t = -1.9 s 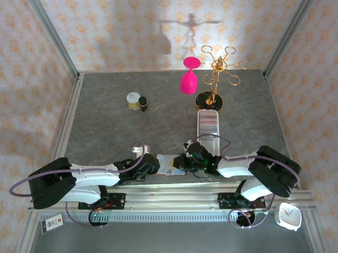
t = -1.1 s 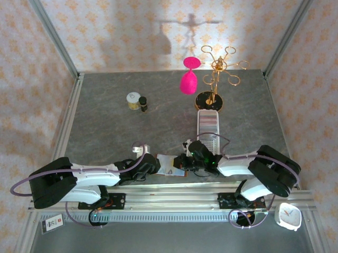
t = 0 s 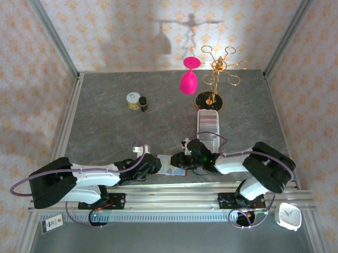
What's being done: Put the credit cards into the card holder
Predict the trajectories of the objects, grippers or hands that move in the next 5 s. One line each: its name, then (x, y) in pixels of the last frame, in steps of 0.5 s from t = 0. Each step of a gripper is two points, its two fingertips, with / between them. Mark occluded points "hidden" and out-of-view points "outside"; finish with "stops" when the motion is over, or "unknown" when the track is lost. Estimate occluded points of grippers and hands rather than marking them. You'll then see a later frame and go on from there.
robot's left gripper: (153, 163)/(159, 162) (154, 163)/(159, 162) (154, 163)/(159, 162) (154, 164)/(159, 162) (154, 163)/(159, 162) (154, 163)/(159, 162) (154, 163)/(159, 162) (154, 163)/(160, 162) (150, 161)/(164, 159) (135, 155)/(151, 151) (130, 153)/(145, 148)
robot's right gripper: (170, 162)/(173, 162) (177, 161)/(180, 161) (171, 162)/(172, 162) (169, 162)/(170, 162) (173, 157)/(178, 158) (175, 160)/(179, 162) (176, 162)/(180, 164) (175, 164)/(177, 165) (175, 162)/(175, 162) (166, 164)/(167, 165) (156, 153)/(163, 152)

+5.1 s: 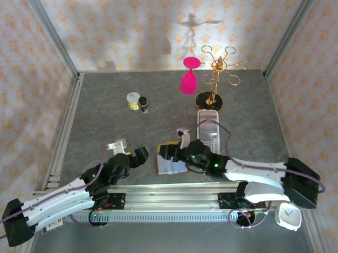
robot's left gripper: (130, 153)/(145, 148) (131, 149)/(147, 146) (135, 148)/(151, 146) (137, 151)/(152, 149) stops
robot's right gripper: (159, 146)/(166, 144) (175, 142)/(185, 130) (201, 139)/(207, 123) (206, 139)/(207, 123) (205, 137)/(205, 123) (206, 136)/(205, 128) (206, 135)/(206, 129) (206, 134)/(206, 130) stops

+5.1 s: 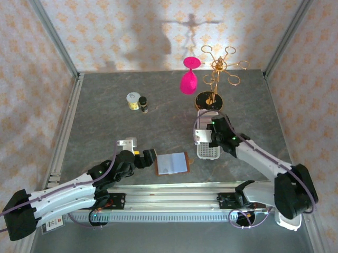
pale gold credit card: hidden hidden hidden (181, 155) (179, 159) (177, 161) (176, 160) (176, 159) (175, 159) (173, 161) (173, 163)
robot's left gripper: (139, 152)/(154, 150) (141, 151)/(156, 149) (144, 155)/(159, 153) (150, 161)/(163, 161) (152, 164)/(164, 164) stops
robot's right gripper: (208, 131)/(208, 131) (202, 132)/(202, 132) (196, 123)/(196, 123) (184, 150)/(184, 150) (180, 157)/(181, 157) (178, 157)/(178, 157) (178, 156)/(178, 156) (178, 156)/(178, 156) (178, 155)/(178, 155) (176, 156)/(176, 156) (175, 160)/(175, 160)

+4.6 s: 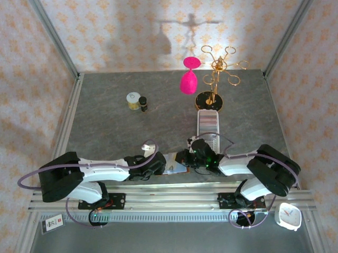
pale gold credit card: (173, 162) (173, 164) (172, 164) (171, 164) (170, 164) (170, 164) (170, 164) (169, 164) (168, 164) stops

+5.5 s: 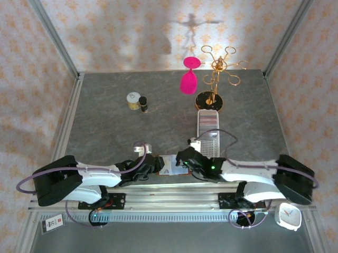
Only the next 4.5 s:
brown card holder with clear sleeves: (174, 165) (174, 165) (174, 165) (174, 165) (174, 165) (174, 165) (174, 165) (172, 165) (171, 165) (166, 164)
pale gold credit card: (166, 165) (166, 165) (166, 165) (166, 165) hidden hidden hidden hidden (164, 166) (158, 164)
robot's left gripper: (157, 162)/(163, 161) (154, 162)/(159, 161) (171, 158)/(172, 158) (175, 164)/(175, 164) (174, 164)/(174, 164) (174, 164)/(174, 164) (174, 164)/(174, 164) (172, 165)/(173, 165) (159, 155)/(165, 154) (144, 160)/(150, 157)
robot's right gripper: (178, 155)/(179, 155) (193, 148)/(194, 148) (186, 161)/(186, 161) (183, 161)/(184, 161) (180, 165)/(183, 166) (179, 166)/(181, 166) (179, 166)/(180, 167) (179, 166)/(179, 166) (177, 163)/(177, 163) (166, 160)/(166, 160)

